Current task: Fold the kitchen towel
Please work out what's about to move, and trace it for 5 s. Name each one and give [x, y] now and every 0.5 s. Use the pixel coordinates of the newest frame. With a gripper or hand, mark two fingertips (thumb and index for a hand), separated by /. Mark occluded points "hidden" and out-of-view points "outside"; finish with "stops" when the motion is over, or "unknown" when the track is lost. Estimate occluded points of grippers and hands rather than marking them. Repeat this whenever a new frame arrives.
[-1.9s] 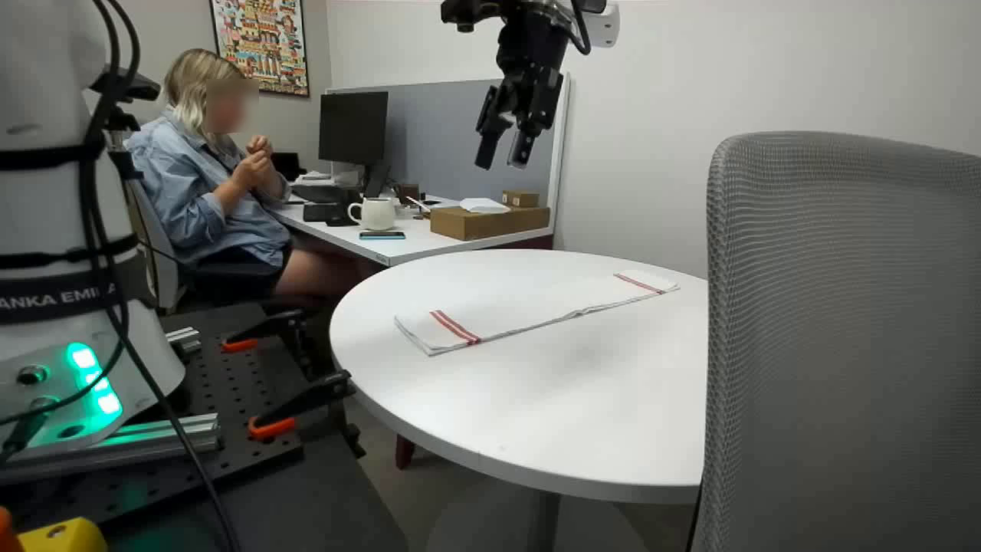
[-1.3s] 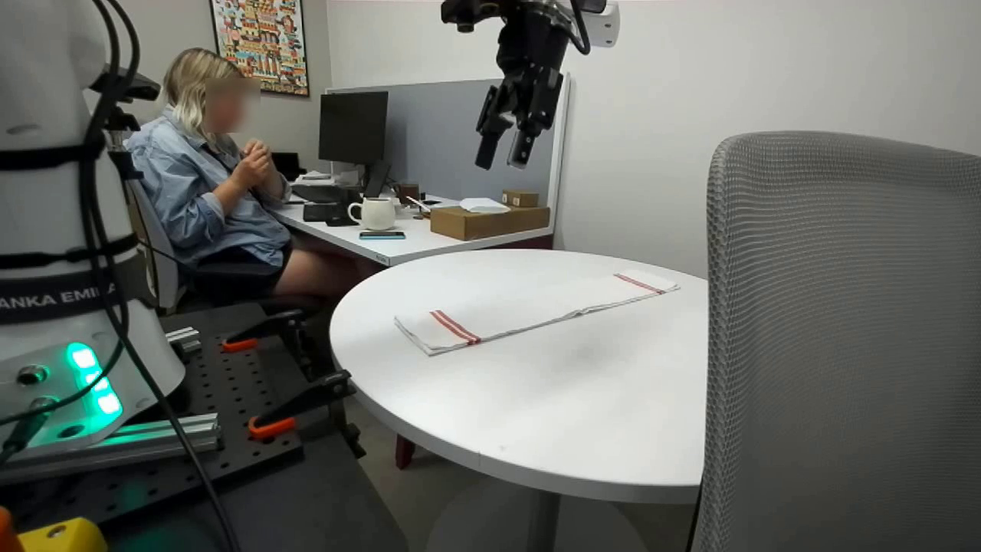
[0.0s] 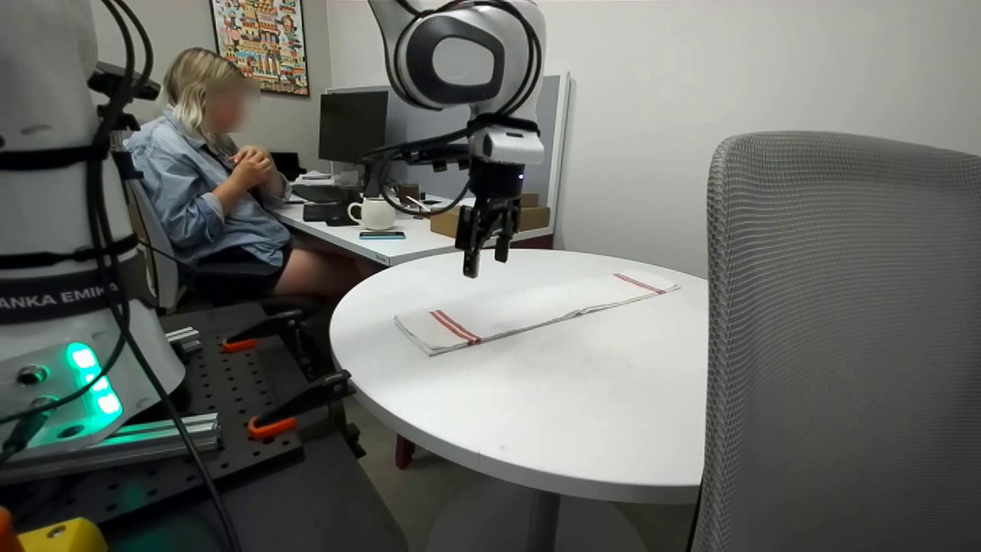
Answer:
white towel with red stripes: [533, 305] [533, 305] [533, 305] [536, 304] [539, 304] [541, 303] [542, 302] [541, 285] [538, 262] [518, 224] [495, 184]
gripper: [475, 277]/[501, 262] [462, 294]/[500, 279] [431, 312]/[471, 299] [408, 330]/[447, 317] [416, 342]/[450, 327] [438, 340]/[449, 334] [438, 329]/[438, 328] [473, 265]/[473, 265] [496, 206]/[496, 206] [498, 137]/[498, 137] [482, 57]/[482, 57]

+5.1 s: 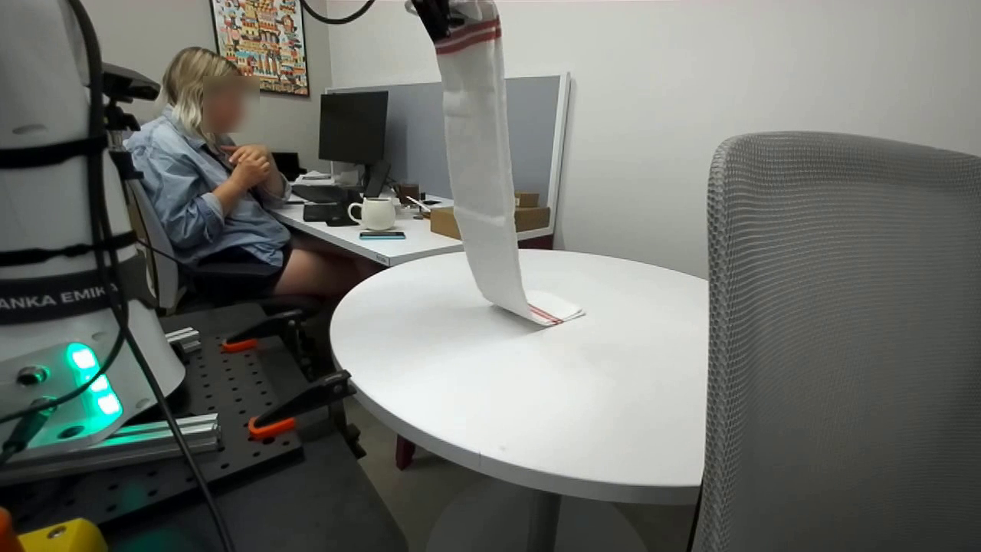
white towel with red stripes: [489, 173] [476, 192] [490, 242] [516, 235] [520, 224] [530, 230] [532, 239] [534, 249] [542, 262] [544, 274] [537, 271]
gripper: [477, 43]/[477, 43] [488, 69]/[488, 69] [525, 139]/[525, 139] [552, 134]/[552, 134] [546, 122]/[546, 122] [558, 135]/[558, 135] [563, 169]/[563, 169] [550, 171]/[550, 171] [561, 199]/[561, 199] [563, 232]/[563, 232] [549, 228]/[549, 228]

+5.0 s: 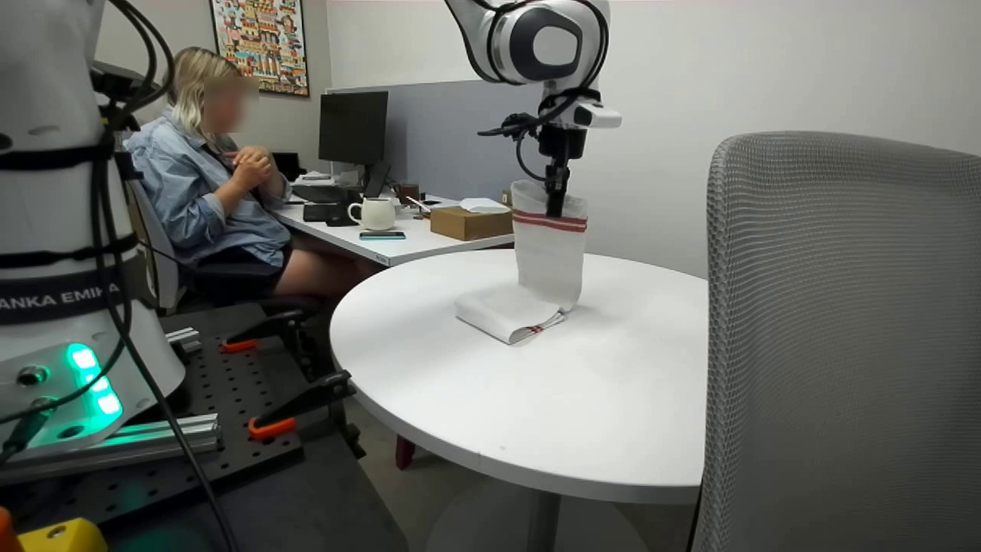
white towel with red stripes: [537, 271] [529, 263] [522, 260] [513, 263] [506, 268] [497, 277] [492, 281] [491, 284] [497, 286] [502, 292] [506, 300]
human hand on the left: [241, 152]/[236, 158] [242, 150]/[238, 155] [243, 147]/[240, 151] [238, 150]/[234, 156] [239, 150]/[235, 156] [241, 150]/[236, 155] [242, 139]/[237, 134] [242, 131]/[237, 120] stops
human hand on the right: [250, 152]/[258, 149] [250, 150]/[258, 146] [250, 148]/[256, 142] [247, 151]/[255, 147] [248, 152]/[256, 147] [250, 150]/[257, 146] [301, 190]/[314, 186] [338, 218]/[354, 215] stops
gripper: [549, 228]/[549, 228] [534, 219]/[534, 219] [524, 219]/[524, 219] [509, 231]/[509, 231] [500, 243]/[500, 243] [485, 256]/[485, 256] [479, 265]/[479, 265] [478, 278]/[478, 278] [495, 273]/[495, 273] [506, 282]/[506, 282] [513, 294]/[513, 294]

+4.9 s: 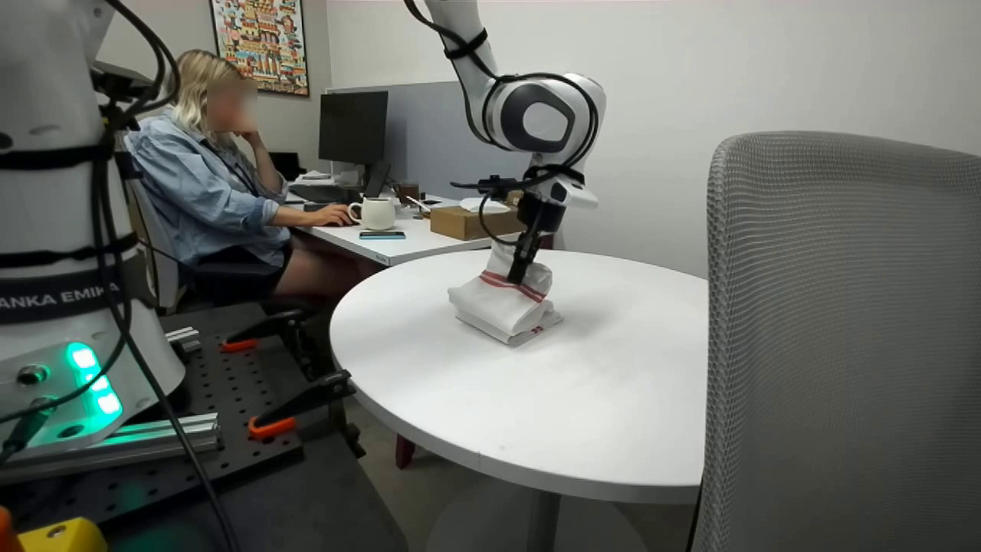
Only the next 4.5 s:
gripper: [513, 294]/[513, 294] [516, 296]/[516, 296] [518, 305]/[518, 305] [518, 311]/[518, 311] [517, 313]/[520, 307] [524, 305]/[528, 291] [527, 282]/[525, 266] [522, 251]/[510, 240] [501, 230]/[477, 220] [483, 205]/[450, 195]

